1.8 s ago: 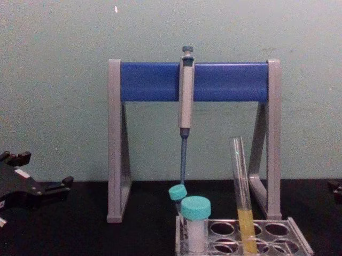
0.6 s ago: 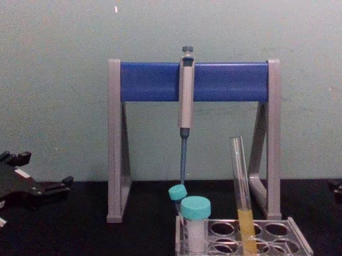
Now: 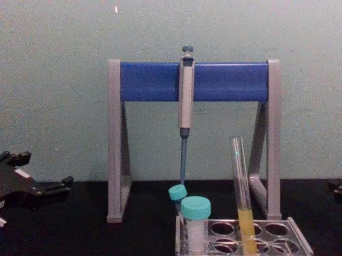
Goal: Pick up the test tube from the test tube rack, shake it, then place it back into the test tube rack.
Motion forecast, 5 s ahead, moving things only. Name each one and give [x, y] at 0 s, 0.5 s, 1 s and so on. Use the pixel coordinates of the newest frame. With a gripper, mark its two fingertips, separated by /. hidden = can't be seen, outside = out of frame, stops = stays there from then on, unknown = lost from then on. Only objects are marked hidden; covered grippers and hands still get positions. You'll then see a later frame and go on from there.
robot's right gripper: [332, 183]/outside [332, 183]/outside [332, 185]/outside [319, 193]/outside [287, 196]/[322, 176] [251, 185]/[283, 167] [223, 182]/[255, 165] [211, 185]/[243, 168] [211, 185]/[242, 168] [217, 181]/[236, 171] [224, 178]/[232, 174]

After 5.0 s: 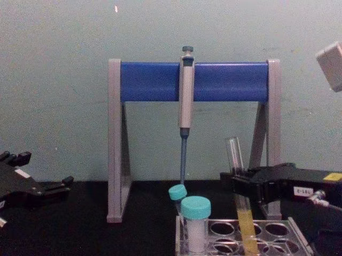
glass test tube with yellow liquid: [243, 202] [246, 195] [250, 185] [254, 162] [254, 132] [259, 130] [281, 142] [269, 152] [247, 142] [251, 132] [270, 134]
robot's right gripper: [224, 178]/[232, 174] [224, 176]/[232, 172] [235, 161]/[242, 157] [240, 134]/[248, 131] [241, 100]/[249, 98] [246, 99]/[254, 97] [272, 105]/[280, 102] [253, 126]/[261, 122] [226, 109]/[234, 106] [241, 103]/[249, 100] [257, 104]/[266, 101]

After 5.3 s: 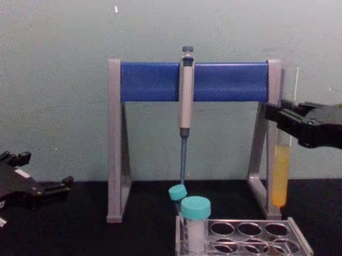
glass test tube with yellow liquid: [284, 138] [263, 136] [243, 134] [248, 126] [257, 127] [258, 127] [277, 138] [276, 145] [247, 144] [250, 135] [255, 132]
robot's right gripper: [270, 109]/[279, 105] [258, 123]/[266, 119] [226, 109]/[235, 106] [237, 99]/[246, 96] [246, 101]/[255, 98] [246, 101]/[255, 98] [266, 107]/[275, 104] [266, 124]/[274, 120] [231, 119]/[240, 116] [236, 106]/[245, 103] [246, 107]/[255, 104]

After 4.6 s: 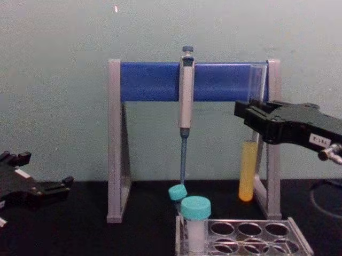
glass test tube with yellow liquid: [252, 133] [255, 132] [259, 132] [260, 130] [263, 133] [264, 142] [260, 151] [254, 155] [253, 159] [256, 168] [255, 179]
robot's right gripper: [240, 106]/[249, 103] [246, 106]/[255, 103] [247, 105]/[256, 102] [248, 103]/[257, 100] [249, 104]/[257, 101] [250, 113]/[258, 109] [246, 123]/[253, 119] [239, 127]/[247, 123] [239, 134]/[247, 130] [244, 140]/[251, 137] [241, 152]/[249, 148]

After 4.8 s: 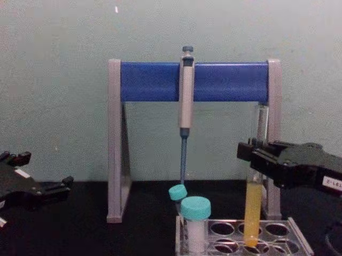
glass test tube with yellow liquid: [255, 175] [253, 185] [252, 195] [249, 199] [247, 201] [245, 202] stops
robot's right gripper: [242, 148]/[250, 144] [241, 159]/[248, 155] [238, 171]/[246, 167] [236, 178]/[244, 173] [236, 179]/[243, 175] [227, 183]/[248, 171] [222, 186]/[255, 168] [254, 183]/[286, 164] [315, 168]/outside [312, 207]/outside [308, 217]/outside

